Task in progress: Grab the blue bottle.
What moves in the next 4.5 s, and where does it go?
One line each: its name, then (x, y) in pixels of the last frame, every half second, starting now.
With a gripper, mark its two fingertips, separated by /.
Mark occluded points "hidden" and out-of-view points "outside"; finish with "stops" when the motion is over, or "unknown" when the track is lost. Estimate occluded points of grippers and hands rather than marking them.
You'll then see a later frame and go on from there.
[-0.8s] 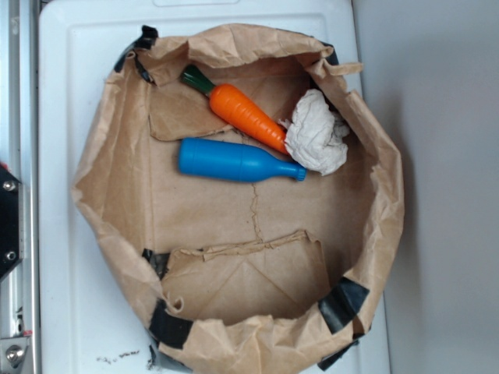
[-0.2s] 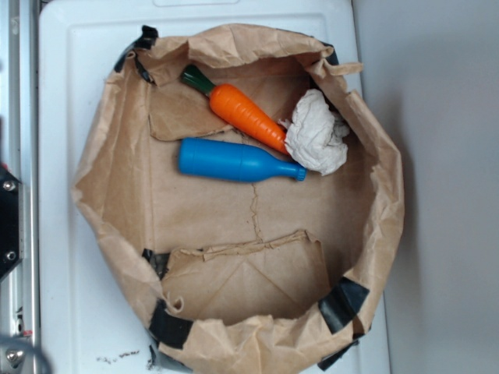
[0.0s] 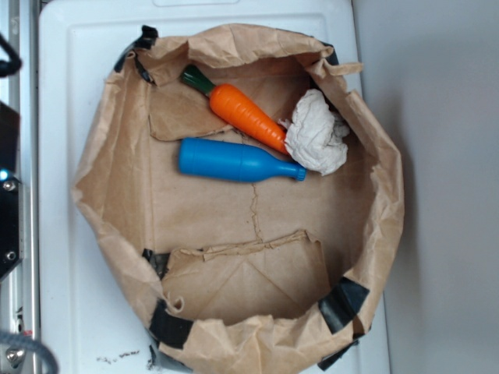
blue plastic bottle: (237, 161) (237, 161) (237, 161) (237, 161) (237, 161) (237, 161) (237, 161) (235, 174) (234, 187) (232, 196)
orange toy carrot: (238, 111) (238, 111) (238, 111) (238, 111) (238, 111) (238, 111) (238, 111) (250, 107) hidden hidden
black robot gripper: outside outside (178, 108)/(172, 209) (189, 109)/(183, 210) (201, 111)/(195, 210) (214, 119)/(208, 208) (228, 130)/(222, 203) (237, 152)/(234, 199) (240, 167)/(238, 208) (242, 176)/(240, 218)

